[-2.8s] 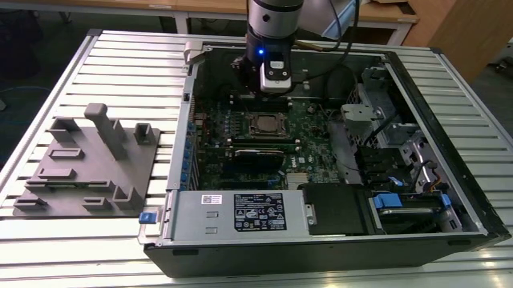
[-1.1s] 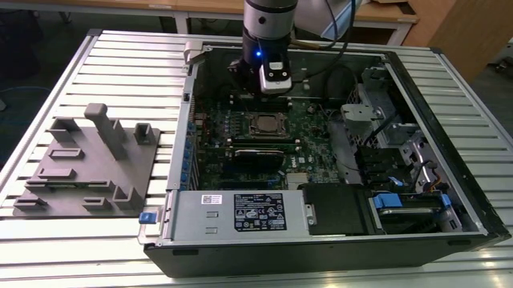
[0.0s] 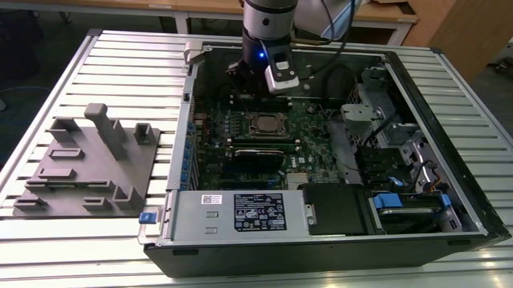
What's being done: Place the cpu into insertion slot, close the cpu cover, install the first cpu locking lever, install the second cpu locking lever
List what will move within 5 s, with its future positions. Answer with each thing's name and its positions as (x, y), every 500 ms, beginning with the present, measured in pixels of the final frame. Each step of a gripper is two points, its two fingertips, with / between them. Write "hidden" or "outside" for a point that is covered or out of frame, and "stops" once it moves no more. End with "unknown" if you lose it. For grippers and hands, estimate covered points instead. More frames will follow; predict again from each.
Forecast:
gripper: (257, 114)/(257, 114) (257, 114)/(257, 114) (256, 114)/(256, 114) (253, 114)/(252, 114) (250, 114)/(250, 114) (250, 115)/(250, 114) (247, 115)/(247, 115) (243, 115)/(243, 115) stops

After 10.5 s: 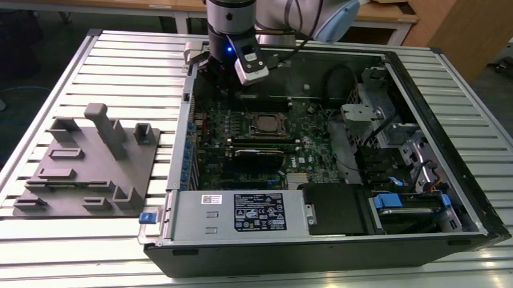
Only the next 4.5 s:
gripper: (232, 109)/(232, 109) (232, 108)/(232, 108) (232, 107)/(232, 107) (232, 106)/(232, 106) (234, 105)/(233, 105) (236, 105)/(236, 105) (239, 104)/(239, 104) (240, 104)/(240, 104) stops

